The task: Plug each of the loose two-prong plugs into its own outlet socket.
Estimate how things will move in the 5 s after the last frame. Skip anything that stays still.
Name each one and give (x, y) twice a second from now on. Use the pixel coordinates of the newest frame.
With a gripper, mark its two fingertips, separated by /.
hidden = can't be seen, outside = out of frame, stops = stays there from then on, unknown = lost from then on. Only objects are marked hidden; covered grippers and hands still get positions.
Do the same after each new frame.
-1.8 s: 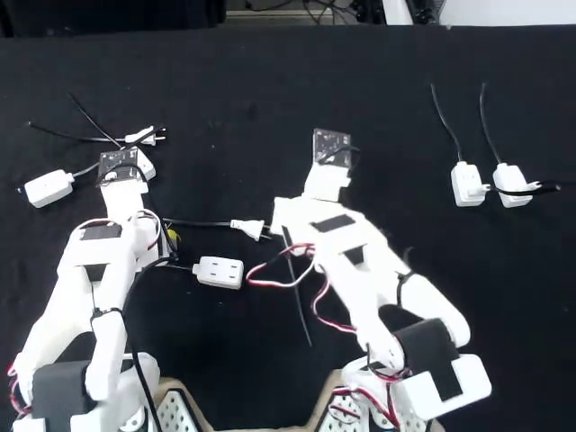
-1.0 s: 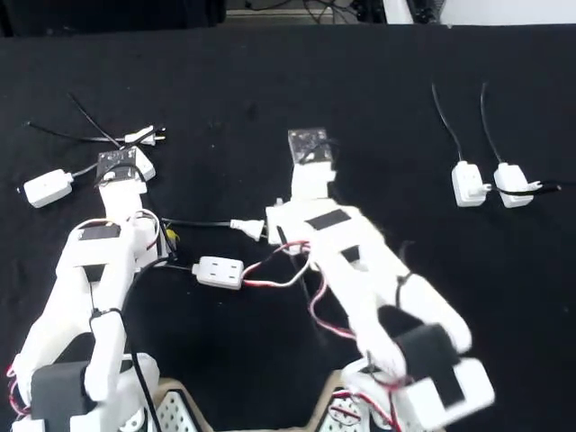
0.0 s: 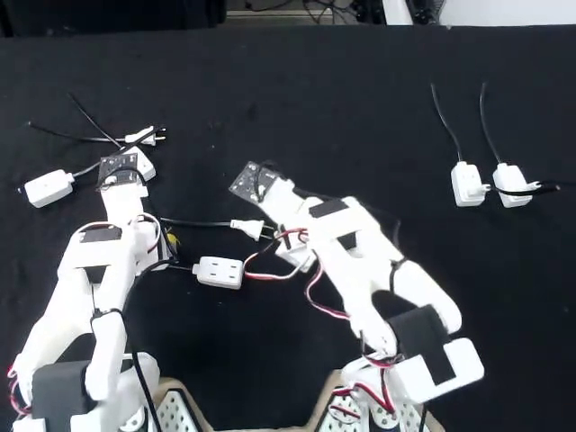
white two-prong plug: hidden hidden hidden hidden hidden (216, 272) (216, 272) (216, 272) (216, 272) (217, 272) (219, 284)
left gripper: (174, 239)/(165, 243) (171, 237)/(157, 240) (177, 232)/(151, 234) (189, 228)/(149, 229) (193, 227)/(151, 228) (196, 227)/(154, 227) (197, 229)/(155, 229) (200, 230)/(158, 229) (200, 231)/(159, 230) (203, 240)/(179, 238) (197, 243)/(183, 242)
right gripper: (287, 254)/(298, 241) (251, 272)/(262, 259) (225, 281)/(236, 268) (216, 279)/(227, 265) (213, 278)/(224, 265) (209, 277)/(220, 264) (209, 277)/(220, 264) (209, 277)/(220, 264) (209, 277)/(220, 264) (209, 277)/(220, 264) (212, 289)/(222, 275)

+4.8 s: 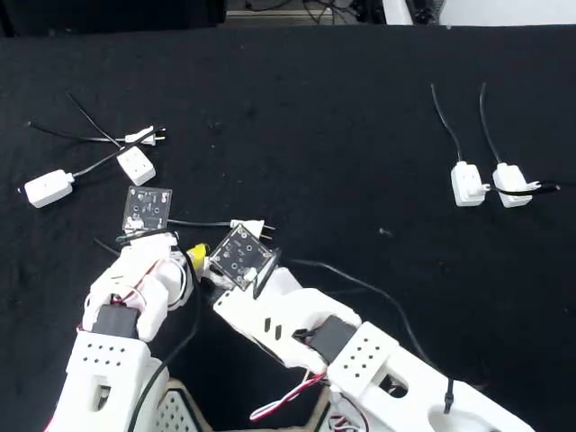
white two-prong plug: (217, 272) (221, 301) (224, 325) hidden hidden hidden hidden hidden hidden hidden hidden
left gripper: (205, 245)/(191, 243) (184, 241)/(172, 241) (157, 236)/(147, 238) (103, 229)/(93, 233) (81, 227)/(71, 231) stops
right gripper: (210, 277)/(220, 264) (216, 308)/(223, 293) (224, 334)/(228, 318) (238, 346)/(241, 329) (239, 349)/(243, 332) (237, 351)/(239, 334) (234, 341)/(238, 324) (229, 331)/(234, 314) (229, 327)/(234, 311) stops

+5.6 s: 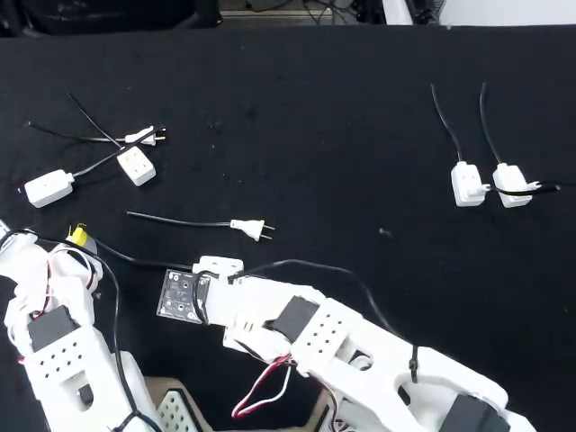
left gripper: (81, 227)/(71, 231) (81, 227)/(71, 231) (81, 227)/(71, 231) (89, 225)/(76, 229) (170, 219)/(135, 221) (185, 222)/(149, 222) (196, 225)/(159, 223) (200, 227)/(162, 225) stops
right gripper: (229, 328)/(232, 311) (230, 324)/(234, 308) (230, 322)/(234, 305) (218, 301)/(223, 285) (224, 276)/(235, 263) (220, 280)/(230, 266) (216, 280)/(227, 267) (215, 277)/(226, 263) (215, 275)/(226, 262) (214, 274)/(226, 261) (210, 269)/(227, 254)

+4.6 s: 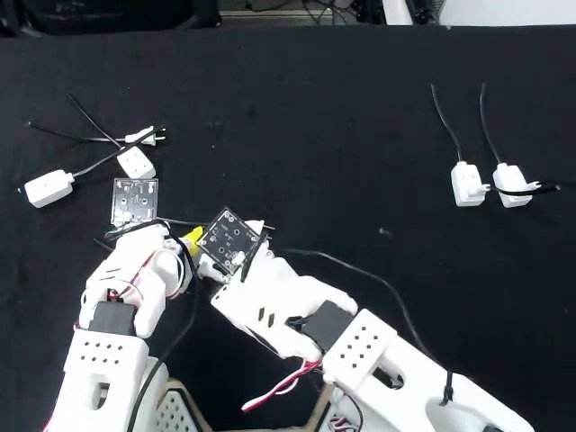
white outlet socket block: (220, 269) (220, 269) (220, 269) (220, 269) (220, 269) (220, 268) (222, 262) (223, 256) (226, 260) (229, 265) (231, 268)
white two-prong plug: (221, 269) (222, 269) hidden hidden hidden hidden hidden hidden hidden hidden (252, 253)
left gripper: (202, 227)/(163, 226) (203, 228)/(164, 227) (196, 227)/(157, 226) (184, 225)/(146, 225) (173, 225)/(137, 226) (167, 227)/(135, 229) (171, 234)/(150, 236) (176, 241)/(166, 243) (171, 264)/(161, 265) (166, 287)/(156, 287) (163, 301)/(154, 301)
right gripper: (214, 274)/(226, 261) (208, 268)/(227, 253) (205, 259)/(231, 242) (204, 247)/(238, 229) (213, 247)/(248, 228) (232, 262)/(262, 242) (229, 264)/(255, 244) (227, 266)/(249, 246) (231, 265)/(252, 246) (236, 264)/(255, 246) (240, 260)/(258, 245)

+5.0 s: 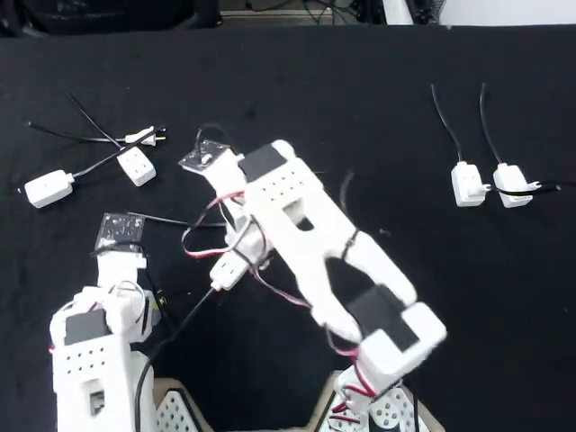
white outlet socket block: (231, 268) (231, 268) (231, 268) (230, 268) (229, 268) (229, 269) (226, 277) (227, 277) (257, 258) (300, 237) (309, 249)
white two-prong plug: (252, 253) (250, 250) (249, 247) (246, 247) (244, 247) (244, 249) (236, 260) (237, 259) (285, 264) (328, 252) (337, 268)
right gripper: (240, 260)/(258, 245) (239, 256)/(257, 241) (238, 254)/(256, 239) (235, 253)/(253, 239) (234, 254)/(252, 239) (234, 255)/(252, 241) (227, 266)/(245, 252) (228, 265)/(246, 251) (265, 264)/(281, 249) (310, 246)/(328, 231) (323, 260)/(334, 241)

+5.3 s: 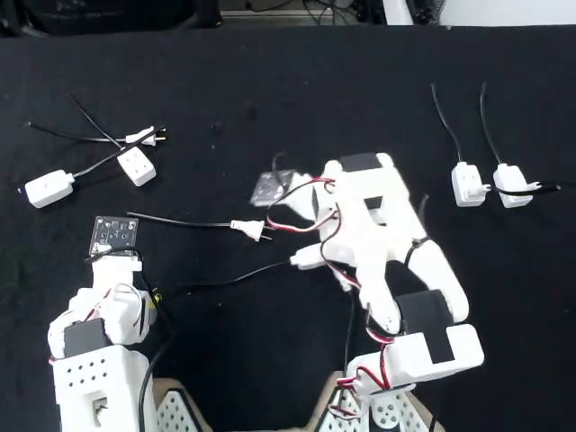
white outlet socket block: (314, 256) (311, 258) (331, 243) (384, 209) (433, 179) (438, 181) (440, 182) stops
white two-prong plug: (343, 278) (338, 278) (356, 275) (385, 241) (411, 207) (417, 205) (422, 204) stops
left gripper: (158, 296)/(149, 298) (158, 296)/(149, 298) (158, 296)/(149, 298) (158, 296)/(149, 298) (158, 296)/(149, 298) (158, 296)/(149, 298) (158, 296)/(149, 298) (158, 296)/(149, 298) (158, 296)/(149, 298) (121, 259)/(111, 262) (83, 222)/(73, 226)
right gripper: (330, 269)/(338, 247) (327, 271)/(333, 249) (344, 257)/(352, 237) (386, 224)/(401, 213) (424, 195)/(446, 194) (426, 193)/(451, 194) (415, 194)/(442, 195) (346, 214)/(373, 209) (277, 235)/(304, 224) (274, 246)/(297, 235) (270, 257)/(290, 247)

